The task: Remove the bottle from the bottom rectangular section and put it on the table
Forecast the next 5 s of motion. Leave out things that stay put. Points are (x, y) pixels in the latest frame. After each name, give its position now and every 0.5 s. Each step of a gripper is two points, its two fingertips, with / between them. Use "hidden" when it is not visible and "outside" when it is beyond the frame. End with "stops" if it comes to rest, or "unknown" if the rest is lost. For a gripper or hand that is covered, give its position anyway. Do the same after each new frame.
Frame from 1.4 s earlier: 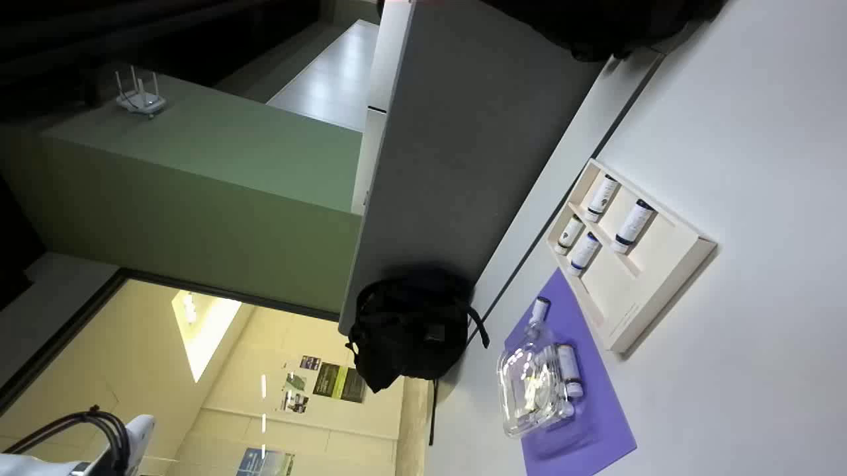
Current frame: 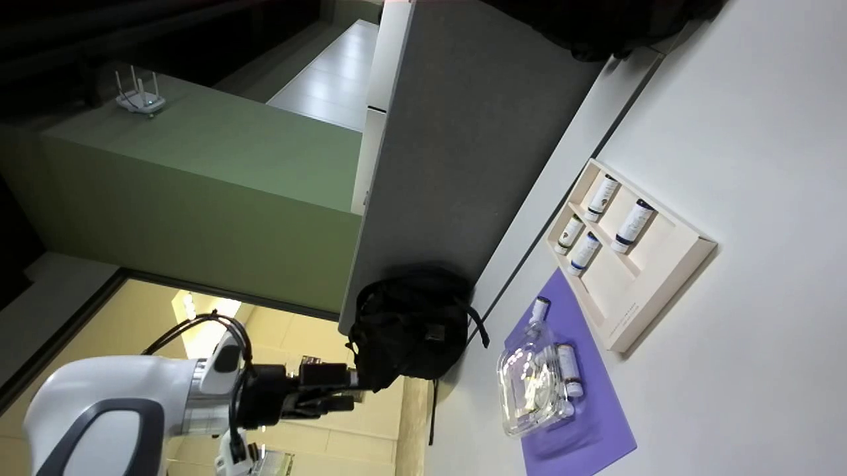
small white bottle with blue band: (584, 254) (584, 254) (584, 254) (584, 254) (584, 254) (584, 254) (584, 254) (583, 253) (558, 254) (521, 257) (497, 269)
gripper: (371, 381)/(353, 402) (409, 294)/(390, 304) (414, 285)/(395, 293) (454, 236)/(431, 240) (546, 233)/(516, 220) (580, 256)/(552, 229) (579, 266)/(553, 238) (598, 284)/(576, 258) (588, 271)/(578, 259) (541, 253)/(532, 243) (498, 286)/(489, 279)

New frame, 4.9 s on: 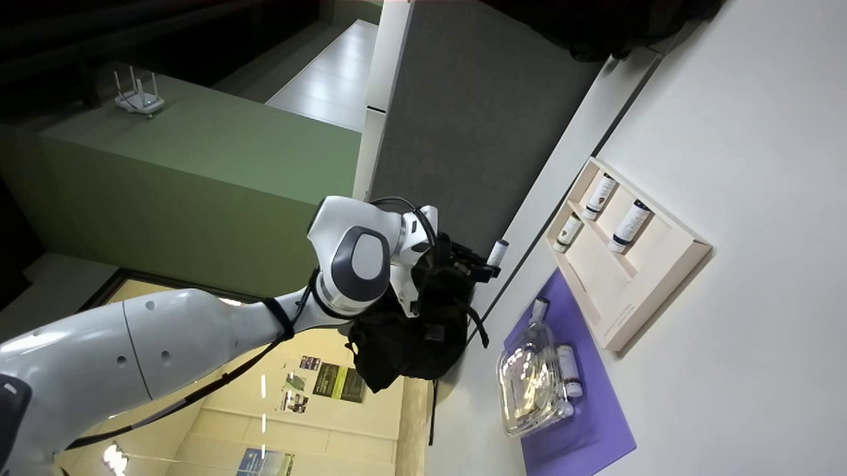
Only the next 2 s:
small white bottle with blue band: (494, 259) (506, 296) (521, 321) (527, 322) (532, 323)
gripper: (501, 273)/(493, 266) (502, 318)/(494, 313) (527, 336)/(519, 331) (532, 335)/(523, 329) (534, 337)/(517, 325)

